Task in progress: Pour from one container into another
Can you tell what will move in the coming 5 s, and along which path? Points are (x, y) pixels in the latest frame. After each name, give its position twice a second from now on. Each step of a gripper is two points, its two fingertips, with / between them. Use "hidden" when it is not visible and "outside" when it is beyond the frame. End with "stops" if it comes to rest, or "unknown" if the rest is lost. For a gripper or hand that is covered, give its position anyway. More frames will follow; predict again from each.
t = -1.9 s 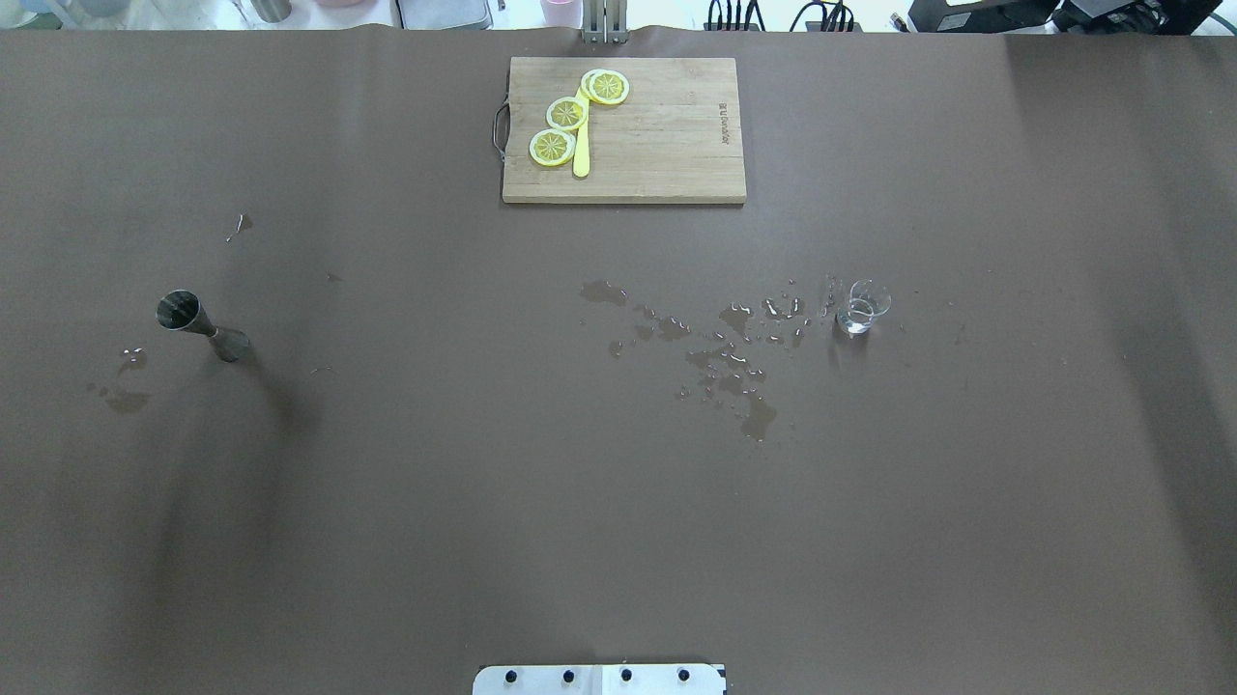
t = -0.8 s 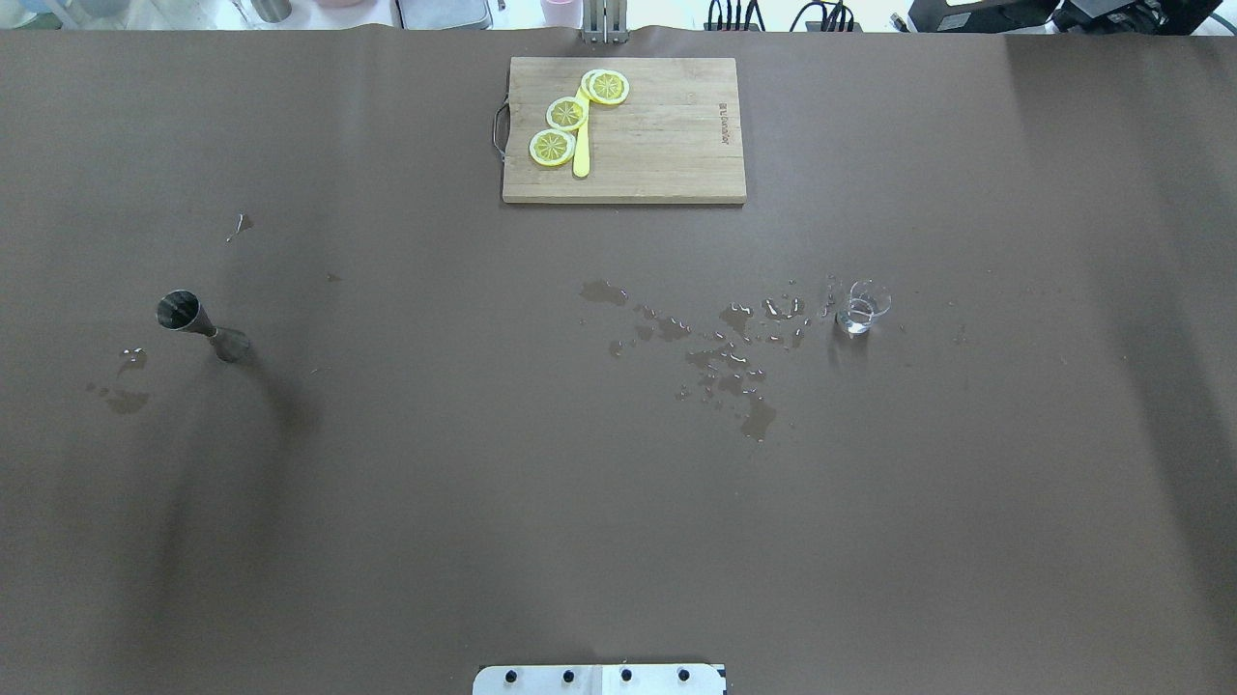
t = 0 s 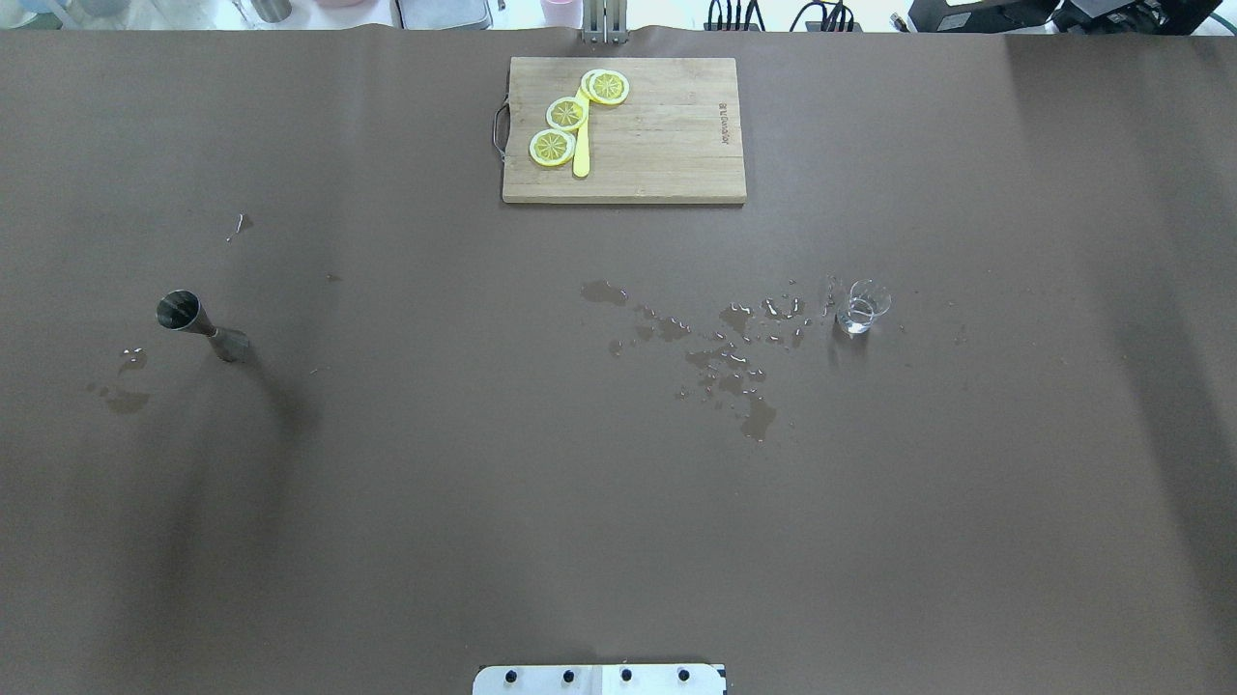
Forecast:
robot's left gripper: outside outside outside outside outside outside outside outside outside outside outside/(18, 318)
robot's right gripper: outside outside outside outside outside outside (1224, 256)/outside (1207, 253)/outside (1179, 261)/(1204, 204) (1131, 300)/(1142, 232) (1086, 333)/(1087, 263)

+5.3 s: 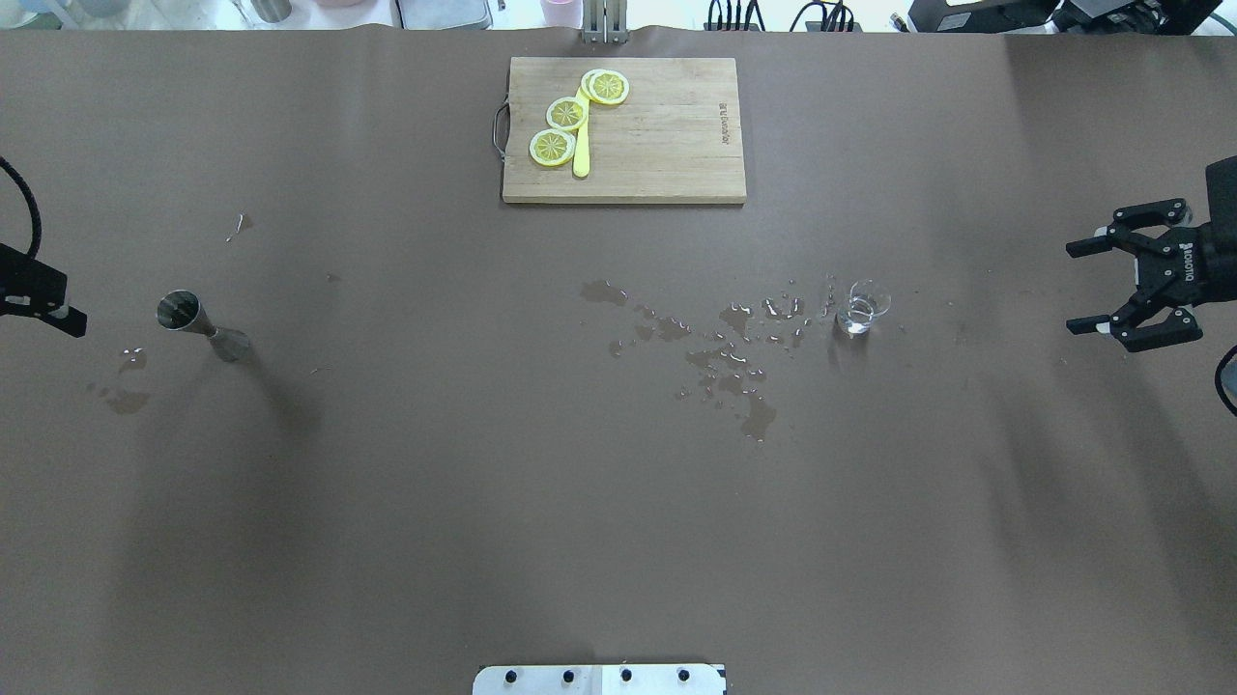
robot's left gripper: outside/(82, 331) (107, 380)/(194, 355) (125, 423)/(210, 404) (113, 412)/(197, 403) (128, 373)/(206, 368) (122, 354)/(197, 348) (143, 331)/(213, 325) (144, 346)/(215, 342) (170, 336)/(240, 331) (170, 330)/(240, 325) (177, 328)/(243, 323)
robot's right gripper: (1066, 323)/(1066, 253) (1040, 297)/(1042, 228) (1017, 276)/(1017, 206) (1015, 286)/(1011, 215) (1014, 297)/(1008, 227) (1004, 320)/(994, 249) (991, 340)/(976, 270) (967, 343)/(951, 277) (950, 337)/(931, 276) (939, 332)/(917, 273) (930, 327)/(907, 269)

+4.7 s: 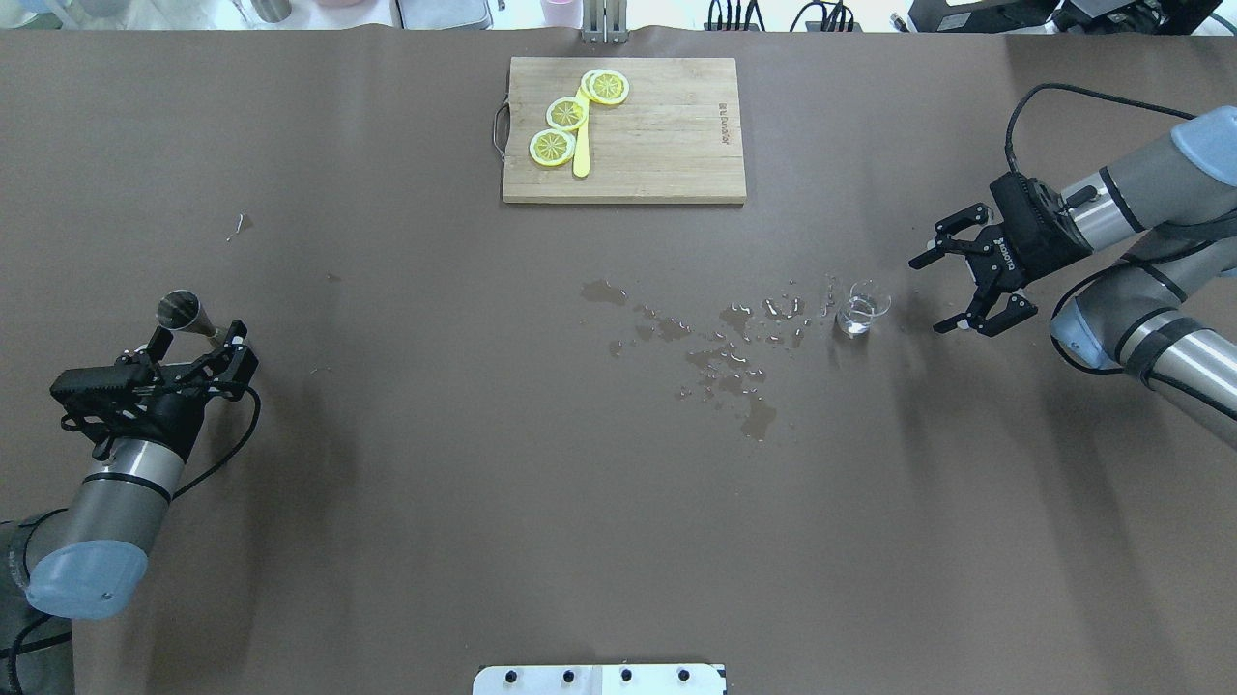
steel jigger: (205, 326) (205, 326) (202, 325) (209, 316) (225, 300) (304, 300) (433, 312) (513, 324) (560, 321) (574, 324) (592, 322)
robot's left gripper: (172, 329)/(242, 324) (182, 328)/(245, 323) (195, 322)/(233, 318) (207, 317)/(224, 316) (226, 297)/(243, 297) (315, 298)/(332, 300) (473, 319)/(489, 326) (536, 335)/(551, 344) (557, 325)/(571, 336) (564, 321)/(577, 333) (594, 330)/(606, 343)
robot's right gripper: (934, 328)/(912, 270) (926, 328)/(903, 270) (921, 338)/(896, 281) (916, 339)/(892, 282) (913, 336)/(889, 276) (919, 342)/(895, 279) (921, 344)/(897, 282) (913, 339)/(889, 277) (901, 339)/(878, 277) (888, 341)/(866, 280) (873, 337)/(852, 276)

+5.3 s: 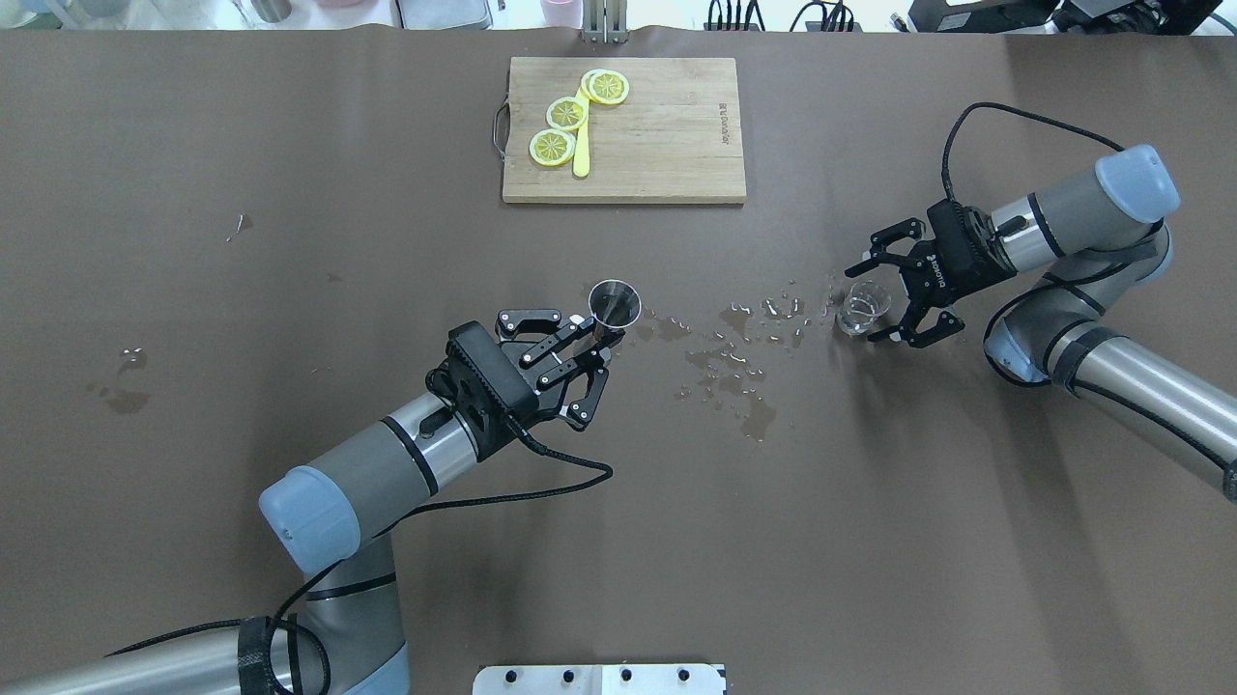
steel jigger: (611, 315) (622, 305) (641, 299) (653, 299) (653, 299) (642, 296) (629, 298) stops
small clear glass cup: (862, 309) (862, 309) (862, 309) (862, 309) (862, 309) (862, 309) (862, 310) (864, 301) (868, 286) (887, 234) (893, 194)
robot's left gripper: (611, 316)/(623, 331) (605, 302)/(617, 317) (645, 297)/(657, 312) (650, 299)/(662, 313) (649, 299)/(661, 314) (643, 295)/(656, 309) (625, 296)/(638, 310) stops
robot's right gripper: (868, 337)/(848, 277) (862, 338)/(843, 284) (863, 340)/(846, 290) (862, 340)/(847, 292) (862, 340)/(847, 292) (860, 341)/(846, 297) (856, 338)/(847, 304) (855, 335)/(846, 303) (859, 308)/(851, 275) (873, 250)/(867, 215) (877, 224)/(876, 185)

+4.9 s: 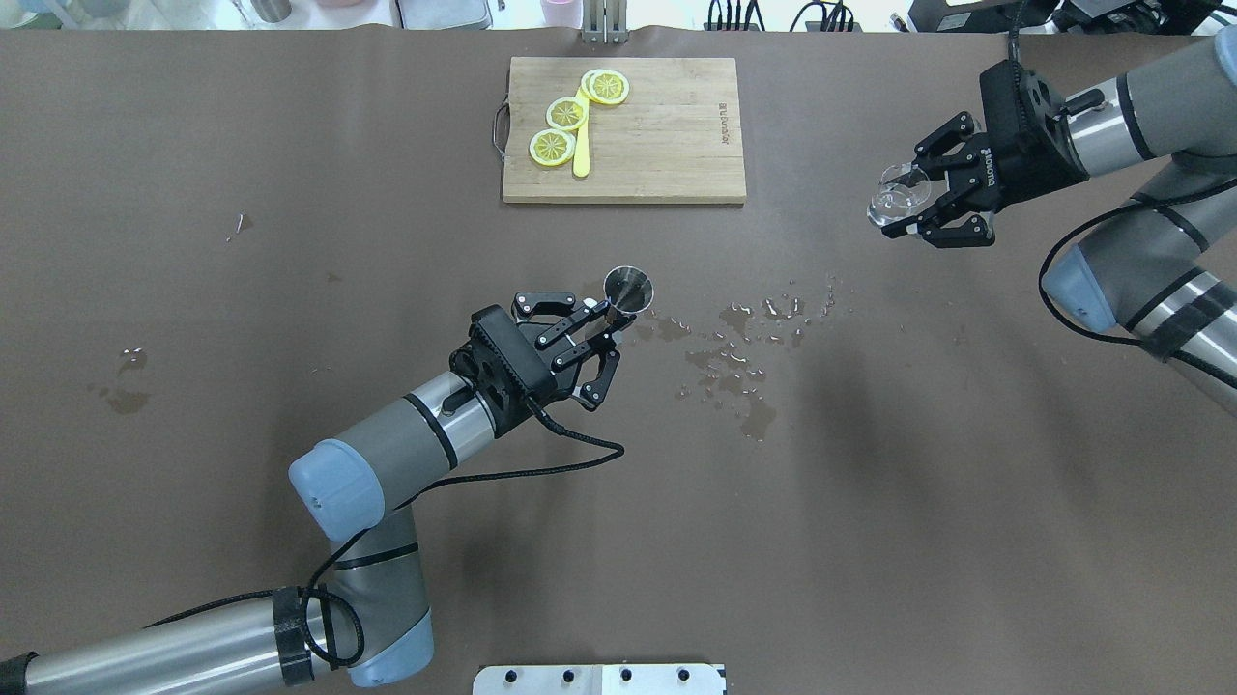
steel jigger: (624, 299) (623, 299) (622, 297) (615, 284) stops
small clear glass cup: (901, 195) (875, 192) (825, 209) (794, 225) (780, 228) (767, 230) (754, 227) (722, 221) (712, 235) (709, 244) (699, 241)
robot's left gripper: (624, 299)/(635, 314) (622, 298)/(634, 313) (621, 296)/(633, 311) (613, 285)/(625, 300) stops
robot's right gripper: (883, 231)/(880, 194) (844, 227)/(846, 186) (807, 254)/(810, 211) (787, 264)/(790, 221) (778, 265)/(780, 222) (765, 271)/(768, 229) (749, 267)/(753, 225) (728, 268)/(732, 226) (716, 285)/(721, 243) (720, 295)/(727, 254) (717, 290)/(717, 248)

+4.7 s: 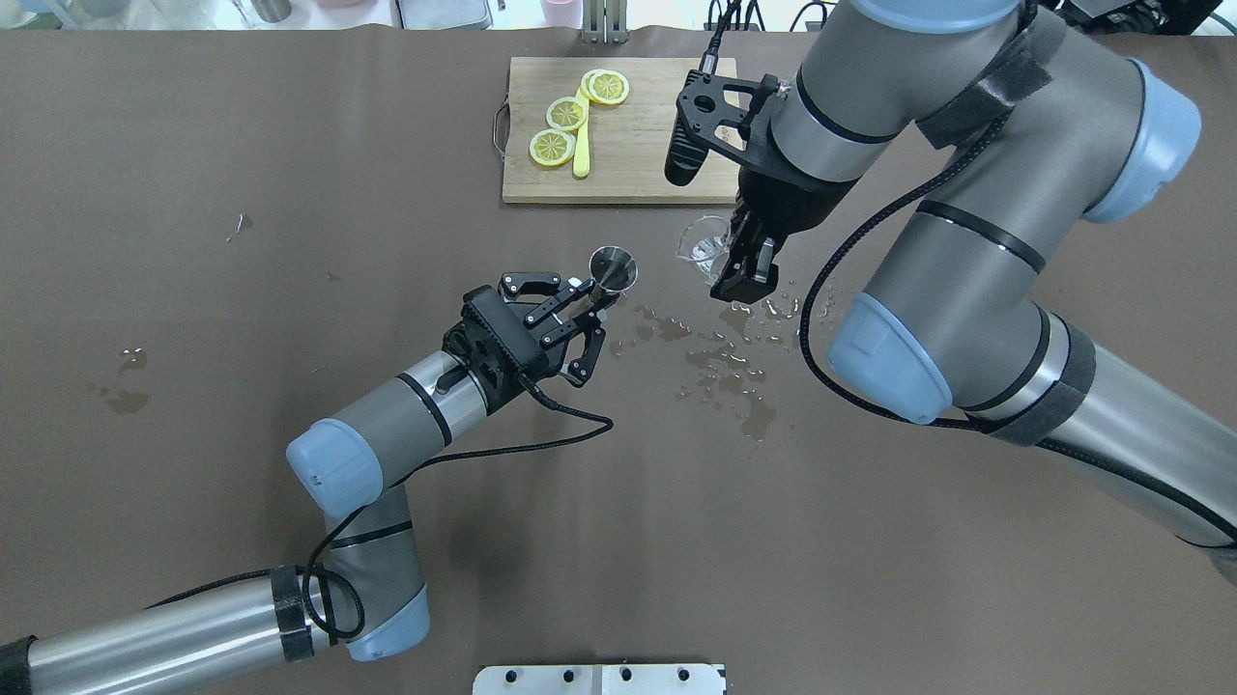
small clear glass cup: (709, 247) (692, 237) (684, 229) (677, 222) (670, 225) (668, 238) (668, 243) (664, 241) (659, 239) (658, 241) hidden
robot's right gripper: (719, 296)/(724, 254) (711, 281)/(709, 238) (697, 264)/(693, 222) (695, 259)/(692, 217) (696, 263)/(693, 221) (693, 280)/(690, 238) (697, 283)/(693, 242) (692, 284)/(688, 242) stops

